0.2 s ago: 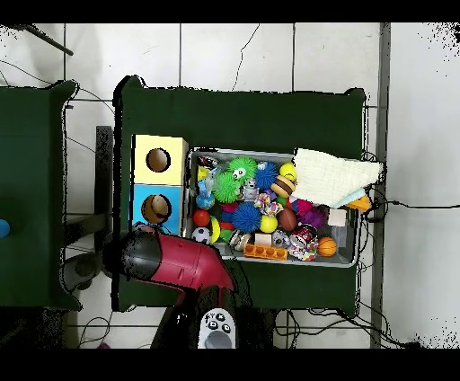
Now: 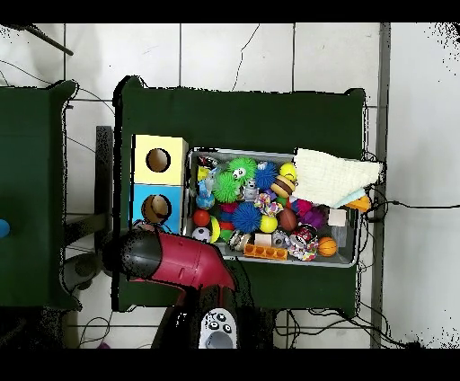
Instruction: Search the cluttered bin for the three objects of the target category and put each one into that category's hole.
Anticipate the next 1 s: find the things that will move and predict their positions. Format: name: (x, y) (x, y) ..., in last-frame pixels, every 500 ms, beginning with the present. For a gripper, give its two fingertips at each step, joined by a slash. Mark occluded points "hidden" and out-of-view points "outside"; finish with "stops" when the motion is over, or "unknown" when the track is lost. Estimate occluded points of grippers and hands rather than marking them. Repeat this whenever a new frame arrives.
gripper: (152, 227)/(166, 234) (154, 220)/(168, 228) (167, 216)/(181, 223)

